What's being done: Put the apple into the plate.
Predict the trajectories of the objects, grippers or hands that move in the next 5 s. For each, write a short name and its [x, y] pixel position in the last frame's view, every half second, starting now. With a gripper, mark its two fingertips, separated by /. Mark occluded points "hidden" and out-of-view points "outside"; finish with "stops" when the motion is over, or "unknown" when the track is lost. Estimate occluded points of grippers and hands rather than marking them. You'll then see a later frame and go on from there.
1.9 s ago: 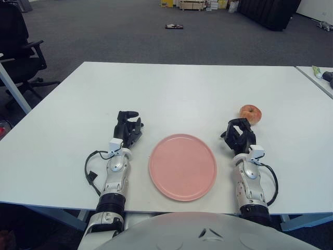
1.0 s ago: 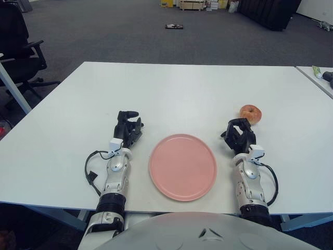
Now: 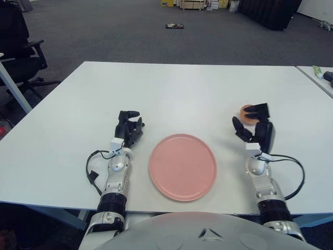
right gripper: [234, 117]/[245, 109] [235, 115]/[253, 101] [237, 114]/[261, 92] [237, 113]/[265, 87] [235, 115]/[261, 90] [233, 116]/[256, 93] [232, 117]/[254, 95] [234, 116]/[253, 99] [236, 115]/[251, 103] [238, 115]/[253, 105] [239, 114]/[255, 105]

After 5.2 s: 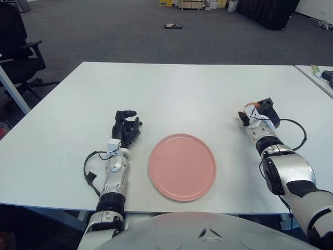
red apple: [254, 112] [252, 107] [254, 100] [248, 96] [226, 102] [211, 122] [196, 141] [190, 151] [188, 155] stops
right gripper: [239, 113]/[255, 104] [243, 103]/[258, 100] [250, 93]/[263, 97] [244, 92]/[255, 89] [221, 110]/[222, 90] [208, 134]/[202, 110] [196, 158]/[182, 131] [192, 169]/[176, 143] [191, 173]/[175, 148] [189, 174]/[174, 147] [188, 174]/[172, 141]

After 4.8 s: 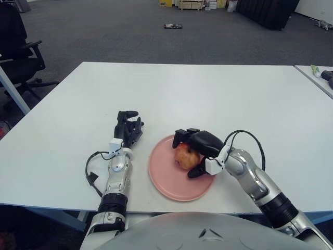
right gripper: [188, 176]/[174, 147] [186, 173]/[169, 132] [194, 166]/[171, 117] [214, 150]/[193, 97] [238, 128]/[228, 88] [248, 111]/[248, 108] [237, 117]/[238, 114] [228, 123]/[230, 122] stops

